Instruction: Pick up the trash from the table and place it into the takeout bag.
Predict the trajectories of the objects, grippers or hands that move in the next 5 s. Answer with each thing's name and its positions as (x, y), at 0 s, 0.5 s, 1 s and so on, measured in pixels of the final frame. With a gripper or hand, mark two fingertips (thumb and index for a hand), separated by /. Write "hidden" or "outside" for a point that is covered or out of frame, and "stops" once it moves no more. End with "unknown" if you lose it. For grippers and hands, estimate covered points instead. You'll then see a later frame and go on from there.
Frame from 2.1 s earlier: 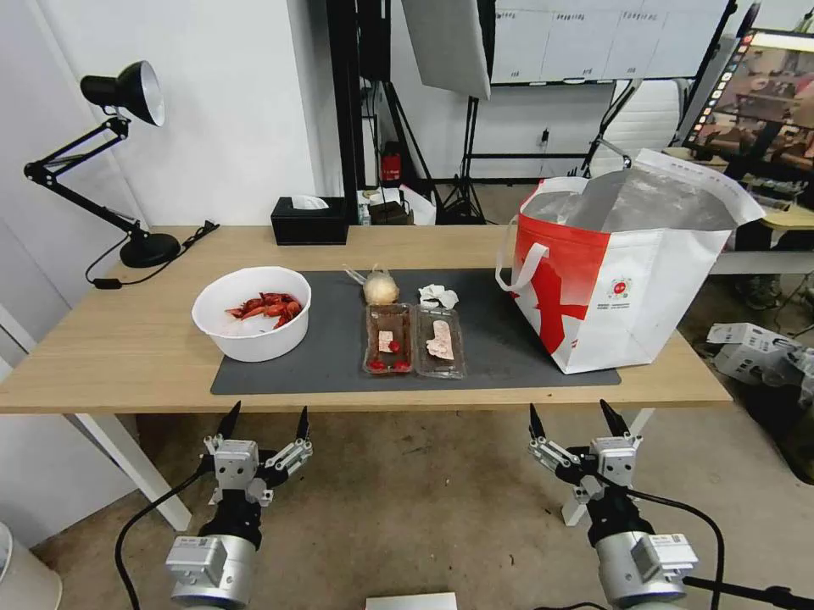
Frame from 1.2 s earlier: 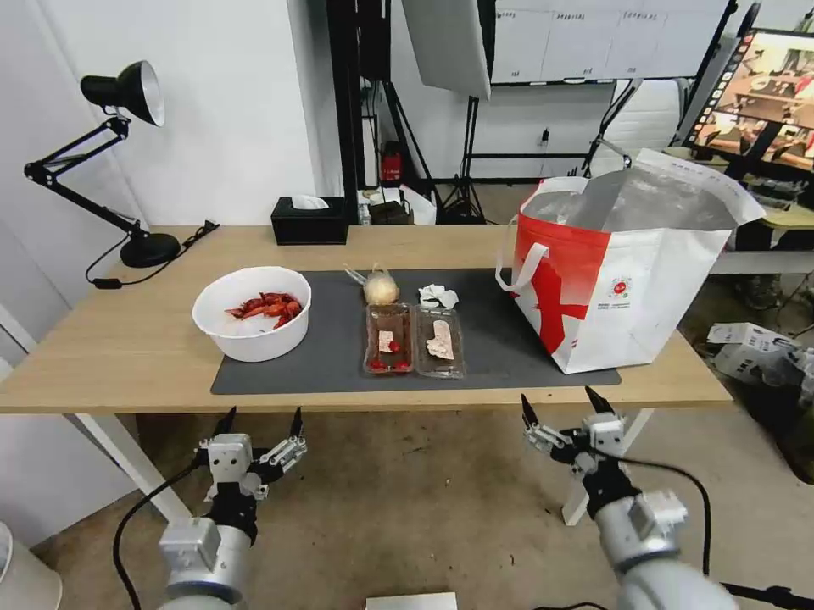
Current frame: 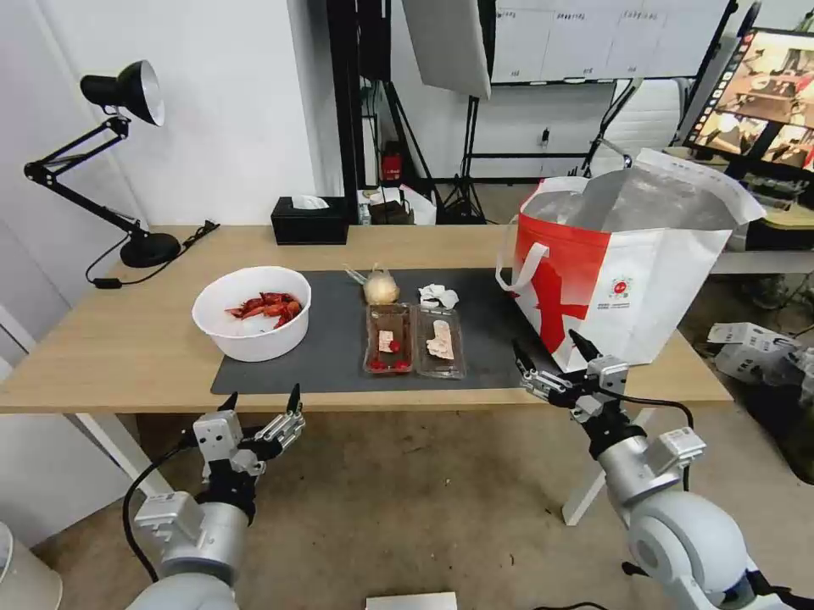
clear plastic clamshell container: (413, 341) (413, 341) (413, 341) (413, 341) (413, 340) (413, 338) (412, 337) (412, 337) (412, 336) (401, 327) (395, 328)
robot's left gripper: (233, 397)/(297, 386) (233, 395)/(297, 385) (227, 397)/(292, 387) (225, 404)/(290, 394) (223, 407)/(288, 398) (222, 411)/(287, 402) (222, 414)/(286, 404) (221, 413)/(285, 403) stops
robot's right gripper: (572, 333)/(515, 343) (483, 382)/(457, 355) (461, 396)/(440, 359) (443, 383)/(421, 345) (433, 387)/(410, 347) (427, 386)/(405, 345) (425, 380)/(403, 339) (424, 379)/(404, 337) (435, 371)/(416, 329) (441, 327)/(411, 299) (390, 338)/(356, 310)

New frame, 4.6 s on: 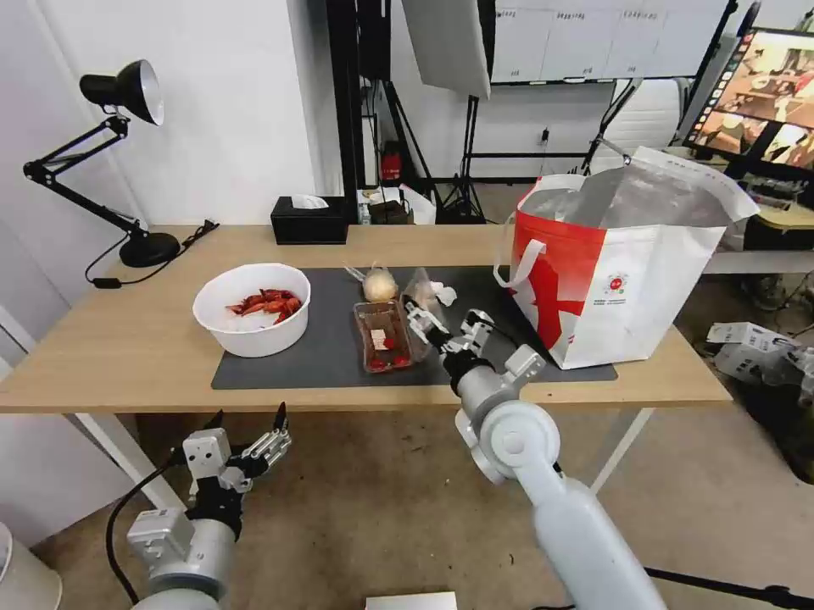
clear plastic clamshell container: (399, 325) (394, 328) (388, 332) stops
robot's left gripper: (218, 415)/(283, 404) (214, 415)/(280, 404) (213, 411)/(278, 401) (217, 391)/(281, 383) (264, 382)/(311, 365) (291, 369)/(328, 345) (319, 358)/(354, 335) (349, 363)/(383, 338) (350, 367)/(385, 343) (363, 361)/(389, 342) (371, 355)/(378, 350)
robot's right gripper: (433, 322)/(401, 297) (388, 337)/(355, 306) (395, 329)/(361, 300) (388, 259)/(364, 267) (352, 295)/(350, 298) (357, 305)/(357, 305) (365, 306)/(365, 306) (368, 309)/(368, 309) stops

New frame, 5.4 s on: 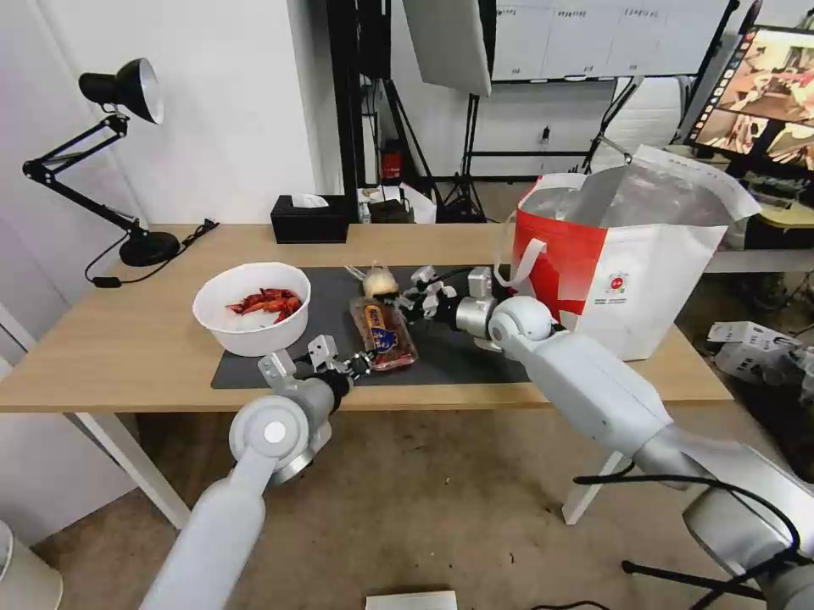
clear plastic clamshell container: (383, 333) (368, 288) (383, 155) (541, 95) (598, 139) (632, 165) hidden hidden hidden hidden hidden
human hand on the left: outside outside outside outside outside outside (619, 146)/(613, 152) (603, 137)/(597, 143) (588, 126)/(582, 131) (580, 117)/(574, 123) (580, 124)/(574, 130)
robot's left gripper: (374, 351)/(374, 351) (358, 318)/(359, 318) (377, 182)/(377, 182) (524, 128)/(525, 128) (607, 168)/(607, 168) (607, 162)/(633, 181) (485, 152)/(543, 182) (307, 267)/(363, 289) (227, 376)/(287, 388) (225, 394)/(286, 403) (228, 392)/(288, 402)
robot's right gripper: (376, 293)/(376, 293) (450, 275)/(438, 277) (533, 374)/(491, 391) (551, 396)/(497, 411) (566, 397)/(510, 411) (578, 396)/(520, 408) (587, 383)/(527, 393) (590, 371)/(530, 382) (591, 381)/(532, 391) (582, 397)/(525, 408) (574, 405)/(518, 415)

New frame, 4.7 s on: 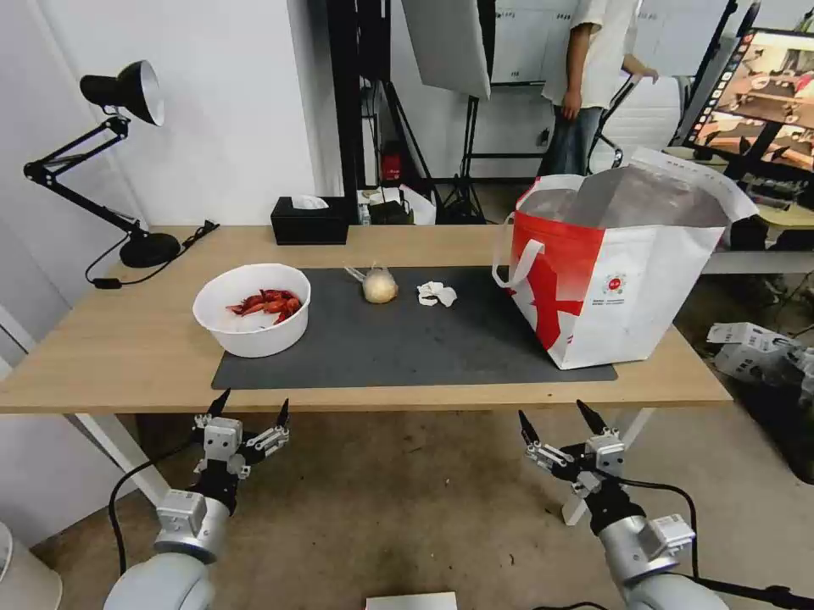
crumpled white tissue: (436, 294) (436, 294) (436, 294) (436, 294) (436, 294) (436, 294) (434, 292) (433, 283) (476, 229) (541, 164) hidden
human hand on the left: (577, 113)/(571, 119) (582, 131)/(576, 138) (589, 147)/(583, 154) (597, 160)/(591, 166) (607, 165)/(600, 171) (618, 163)/(609, 168) outside (634, 159)/(627, 165) (655, 131)/(655, 133) (682, 93)/(691, 88) outside
human hand on the right: (639, 80)/(655, 81) (638, 100)/(650, 103) (637, 112)/(647, 116) outside (677, 125)/(683, 132) outside outside outside outside outside outside
robot's left gripper: (226, 392)/(287, 402) (228, 393)/(289, 402) (227, 393)/(288, 401) (221, 396)/(282, 403) (225, 401)/(286, 407) (226, 402)/(287, 408) (228, 403)/(289, 410) (232, 404)/(293, 412) (233, 403)/(294, 411) (246, 405)/(306, 414) (240, 401)/(302, 410)
robot's right gripper: (580, 401)/(524, 411) (570, 404)/(514, 415) (543, 373)/(491, 388) (482, 283)/(438, 298) (464, 269)/(422, 274) (459, 289)/(419, 292) (448, 296)/(425, 297) (437, 294)/(436, 294) (456, 249)/(455, 249) (600, 176)/(600, 176) (620, 178)/(589, 178)

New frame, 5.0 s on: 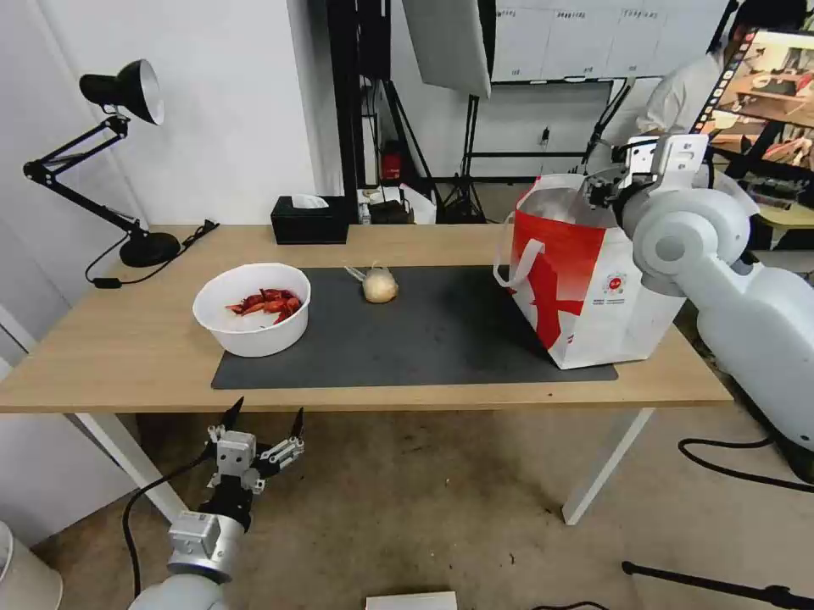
plastic-wrapped round bun: (379, 285) (379, 285) (379, 285) (379, 285) (379, 285) (379, 285) (379, 285) (379, 285) (380, 284) (382, 284) (397, 272)
robot's left gripper: (240, 401)/(302, 410) (236, 393)/(299, 402) (222, 404)/(287, 410) (220, 418)/(285, 426) (224, 420)/(288, 429) stops
robot's right gripper: (620, 178)/(589, 178) (592, 178)/(532, 177) (550, 311)/(492, 321) (550, 406)/(492, 412) (546, 412)/(488, 417) (527, 386)/(472, 391) (456, 264)/(410, 276) (397, 254)/(356, 264) (400, 275)/(360, 288) (394, 279)/(367, 285) (395, 269)/(390, 271)

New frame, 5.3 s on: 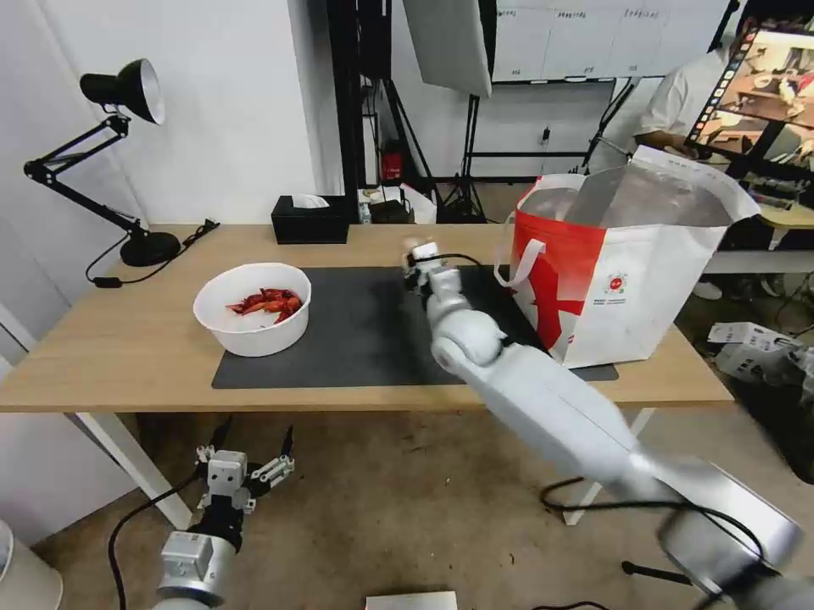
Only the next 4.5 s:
plastic-wrapped round bun: (417, 254) (518, 175) (591, 186) hidden hidden hidden hidden hidden hidden hidden
robot's left gripper: (229, 421)/(292, 428) (240, 427)/(303, 435) (247, 423)/(308, 434) (247, 423)/(309, 434) (243, 417)/(306, 427) (226, 423)/(293, 429) (229, 428)/(296, 434) (118, 348)/(191, 341) (144, 314)/(197, 298) (185, 321)/(228, 300)
robot's right gripper: (420, 242)/(418, 242) (554, 164)/(551, 164) (592, 193)/(582, 194) (610, 192)/(565, 198) (573, 182)/(513, 182) (548, 318)/(492, 330) (553, 399)/(497, 404) stops

